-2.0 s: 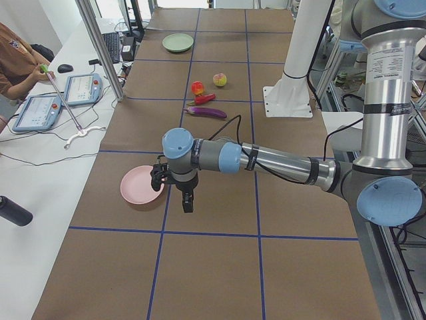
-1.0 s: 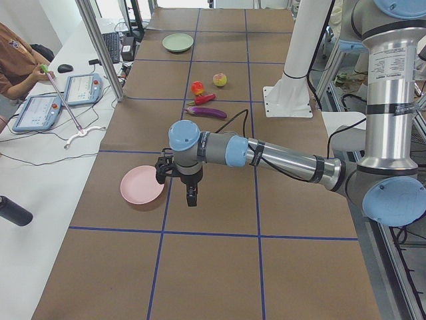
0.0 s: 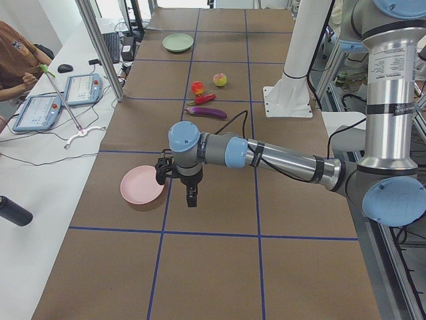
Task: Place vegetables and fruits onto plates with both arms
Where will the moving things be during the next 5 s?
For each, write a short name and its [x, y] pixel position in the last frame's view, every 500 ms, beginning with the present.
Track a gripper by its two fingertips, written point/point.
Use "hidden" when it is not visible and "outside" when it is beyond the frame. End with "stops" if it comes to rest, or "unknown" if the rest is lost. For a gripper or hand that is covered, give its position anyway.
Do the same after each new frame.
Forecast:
yellow-pink peach: [220, 80] [220, 80] [220, 80] [220, 80] [220, 80] [220, 80] [220, 80] [219, 80] [219, 80] [218, 81] [205, 67]
robot's left gripper: [194, 204]/[195, 182] [193, 198]/[195, 177] [193, 196]/[195, 175] [193, 195]/[196, 173] [193, 195]/[196, 174] [194, 195]/[196, 174] [194, 195]/[196, 174] [194, 195]/[196, 174] [194, 194]/[196, 173] [194, 183]/[195, 163] [194, 161]/[195, 143]
robot's right gripper: [211, 10]/[209, 7] [211, 13]/[208, 10] [208, 21]/[207, 19] [203, 40]/[204, 37] [209, 64]/[212, 60] [215, 76]/[219, 71] [217, 79]/[221, 73] [219, 82]/[223, 76] [218, 84]/[222, 77] [216, 83]/[220, 78] [204, 69]/[208, 65]

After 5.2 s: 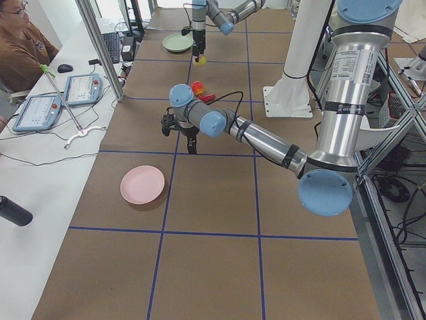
yellow-pink peach: [199, 61] [188, 48] [181, 38] [182, 37] stops
purple eggplant: hidden hidden [206, 112] [206, 112] [206, 112] [206, 112] [206, 112] [201, 105] [182, 120] [156, 149] [137, 173]
robot's left gripper: [194, 152]/[195, 134] [197, 127]/[199, 113] [200, 111]/[203, 99] [203, 111]/[207, 100] [202, 112]/[205, 101] [202, 114]/[206, 105] [205, 115]/[207, 109] [200, 108]/[202, 104] [186, 114]/[186, 109] [153, 145]/[152, 140] [137, 181]/[136, 176]
robot's right gripper: [197, 62]/[201, 58] [183, 48]/[186, 44] [180, 39]/[182, 34] [182, 37]/[183, 31] [183, 38]/[185, 32] [184, 39]/[185, 32] [180, 35]/[182, 28] [180, 34]/[182, 29] [188, 47]/[190, 42] [199, 60]/[201, 55] [205, 68]/[207, 63]

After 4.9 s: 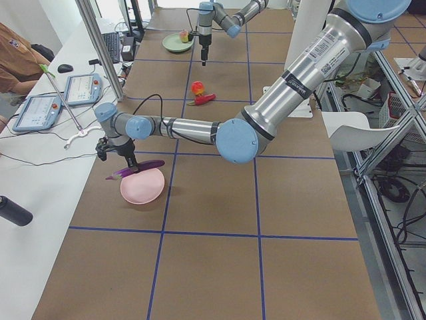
red round fruit: [197, 88] [197, 88] [197, 88] [197, 88] [197, 88] [197, 88] [197, 88] hidden hidden hidden [163, 34]
purple eggplant: [137, 169] [137, 183] stops
robot's left gripper: [138, 173]/[137, 168] [137, 191]/[136, 185] [137, 191]/[135, 181] [134, 182]/[132, 167] [134, 173]/[132, 159] [135, 173]/[133, 159] [136, 172]/[134, 158] [144, 153]/[141, 140] [170, 121]/[166, 109] [190, 103]/[186, 92] [198, 98]/[194, 89]
robot's right gripper: [204, 67]/[206, 61] [207, 71]/[209, 65] [207, 76]/[209, 70] [201, 82]/[206, 77] [197, 88]/[203, 84] [195, 88]/[202, 85] [194, 90]/[200, 87] [193, 92]/[199, 89] [187, 84]/[193, 82] [172, 63]/[177, 60] [162, 42]/[166, 37]

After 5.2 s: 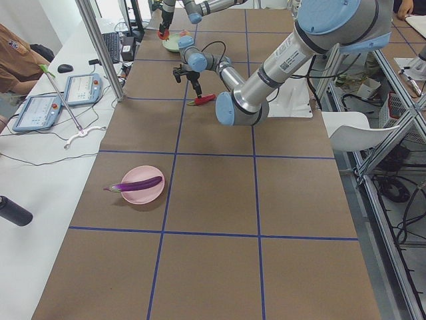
red round fruit: [163, 34] [170, 35] [173, 37] [175, 39] hidden hidden [176, 39] stops
red chili pepper: [203, 99] [203, 99] [204, 100] [204, 100] [196, 97] [182, 92] [152, 120] [139, 149] [132, 171] [139, 173] [140, 175]
robot's left gripper: [200, 99]/[195, 90] [203, 100]/[199, 92] [205, 103]/[201, 95] [206, 104]/[203, 99] [203, 100]/[202, 97] [183, 97]/[182, 93] [154, 124]/[152, 120] [134, 159]/[132, 155] [134, 176]/[133, 171] [141, 178]/[140, 173] [143, 166]/[139, 154]
robot's right gripper: [163, 37]/[167, 33] [170, 39]/[175, 33] [175, 42]/[179, 36] [174, 42]/[179, 35] [173, 36]/[177, 30] [175, 39]/[179, 33] [186, 45]/[188, 39] [194, 46]/[196, 41] stops

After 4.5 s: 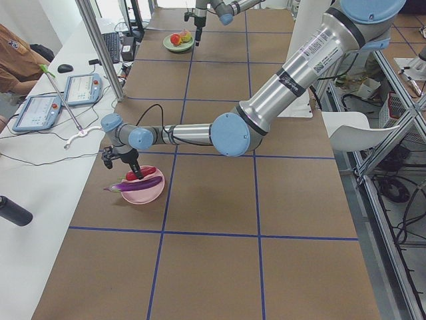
robot's left gripper: [141, 178]/[140, 173] [143, 165]/[139, 152] [157, 145]/[154, 130] [174, 148]/[174, 132] [179, 176]/[182, 158] [187, 200]/[190, 180] [190, 216]/[192, 194] [194, 224]/[196, 201] [195, 226]/[197, 203] [198, 226]/[199, 202] [201, 225]/[202, 202]
robot's right gripper: [198, 47]/[199, 42] [197, 46]/[199, 41] [199, 42]/[200, 38] [201, 33]/[202, 29] [205, 22]/[205, 17] [210, 14]/[208, 8] [215, 11]/[214, 5] [217, 10]/[215, 5] stops

